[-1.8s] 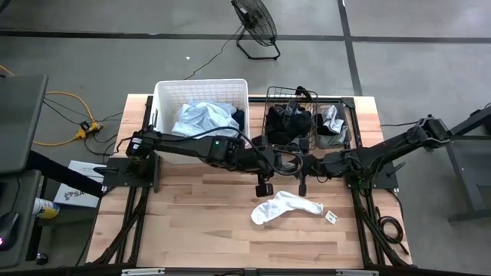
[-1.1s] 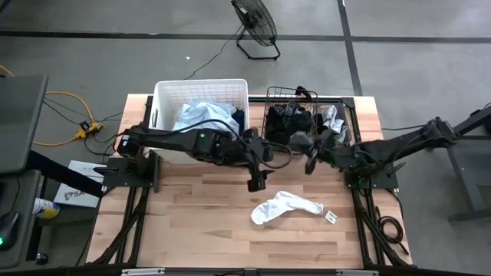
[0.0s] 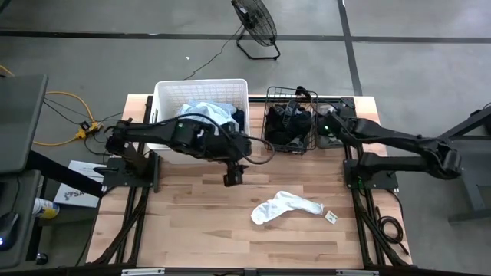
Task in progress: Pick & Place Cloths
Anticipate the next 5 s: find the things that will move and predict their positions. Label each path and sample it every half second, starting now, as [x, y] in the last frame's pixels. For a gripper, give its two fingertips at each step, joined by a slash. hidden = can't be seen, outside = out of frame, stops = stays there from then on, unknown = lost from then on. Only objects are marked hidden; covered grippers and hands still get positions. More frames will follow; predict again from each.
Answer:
robot's left gripper: [246, 149]/[248, 167] [223, 147]/[225, 165] [215, 144]/[217, 163] stops
robot's right gripper: [336, 122]/[336, 122] [331, 122]/[331, 122] [324, 121]/[328, 122] [321, 113]/[332, 117] [327, 112]/[334, 115] [324, 117]/[324, 117] [322, 111]/[322, 111] [319, 120]/[319, 120] [328, 122]/[328, 122] [324, 114]/[324, 114] [320, 114]/[320, 114]

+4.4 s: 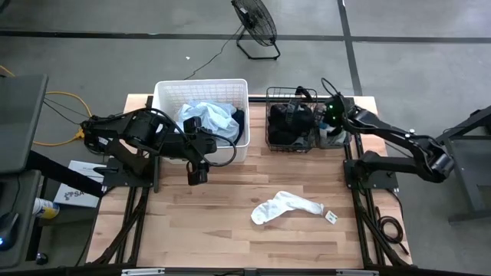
robot's right gripper: [325, 117]/[325, 117] [320, 114]/[320, 114] [318, 114]/[318, 114] [314, 119]/[314, 119] [319, 115]/[319, 115] [328, 122]/[328, 122] [333, 122]/[333, 122] [322, 112]/[322, 112] [316, 113]/[316, 113] [317, 110]/[317, 110] [315, 114]/[315, 114]

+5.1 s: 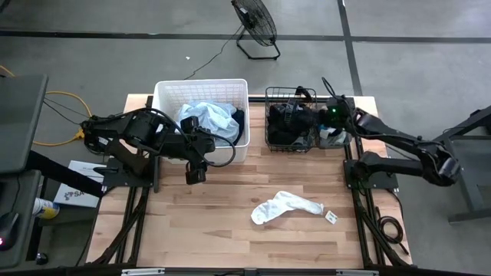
black wire basket with dark clothes: [291, 120] [291, 120] [286, 120] [279, 119] stops
robot's right gripper: [314, 114]/[314, 114] [319, 116]/[319, 116] [313, 121]/[313, 121] [308, 118]/[308, 118] [317, 121]/[317, 122] [325, 125]/[325, 125] [326, 127]/[326, 127] [326, 123]/[330, 123] [311, 135]/[316, 135] [312, 165]/[317, 164] [301, 186]/[306, 185]

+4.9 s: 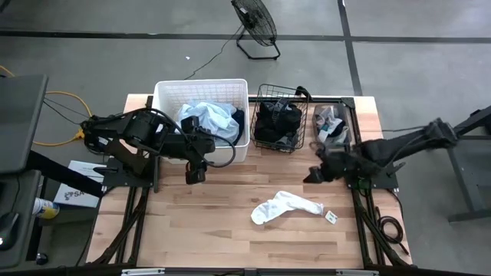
white sock: [285, 206] [285, 206] [285, 206] [285, 206] [285, 207] [288, 210] [290, 212] [303, 200] [320, 167] [326, 145] [330, 127]
robot's left gripper: [211, 144]/[213, 163] [209, 145]/[210, 164] [199, 141]/[199, 160] [194, 138]/[192, 158] [190, 139]/[188, 158] [183, 149]/[181, 166] [187, 153]/[186, 170] [190, 152]/[189, 169] [195, 146]/[196, 163] [198, 148]/[200, 163] [200, 150]/[203, 165]
robot's right gripper: [304, 181]/[309, 181] [291, 201]/[296, 200] [288, 205]/[292, 204] [281, 201]/[285, 201] [276, 201]/[287, 200] [282, 209]/[291, 207] [292, 208]/[292, 208] [302, 193]/[303, 193] [322, 157]/[322, 157] [336, 116]/[336, 116] [337, 106]/[337, 106]

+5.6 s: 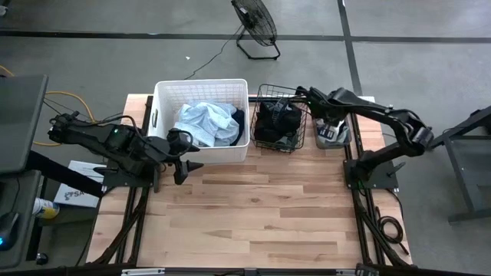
robot's left gripper: [200, 151]/[204, 165] [200, 151]/[204, 165] [200, 151]/[204, 165] [200, 151]/[204, 165] [200, 151]/[204, 165] [201, 151]/[201, 167] [197, 159]/[193, 175] [184, 169]/[175, 185] [182, 181]/[171, 195] [185, 187]/[174, 200] [185, 190]/[173, 203]
robot's right gripper: [334, 120]/[334, 120] [332, 132]/[332, 132] [331, 134]/[331, 134] [330, 132]/[335, 123] [329, 128]/[337, 118] [318, 140]/[321, 129] [324, 143]/[324, 133] [327, 140]/[324, 130] [313, 142]/[311, 133] [297, 158]/[295, 149] [288, 171]/[284, 161]

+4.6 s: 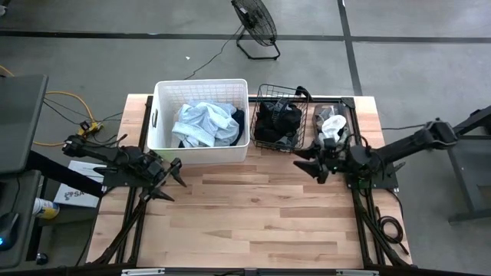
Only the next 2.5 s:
robot's right gripper: [294, 162]/[292, 152] [292, 171]/[287, 161] [301, 172]/[297, 161] [309, 175]/[305, 164] [314, 180]/[308, 168] [314, 181]/[308, 169]

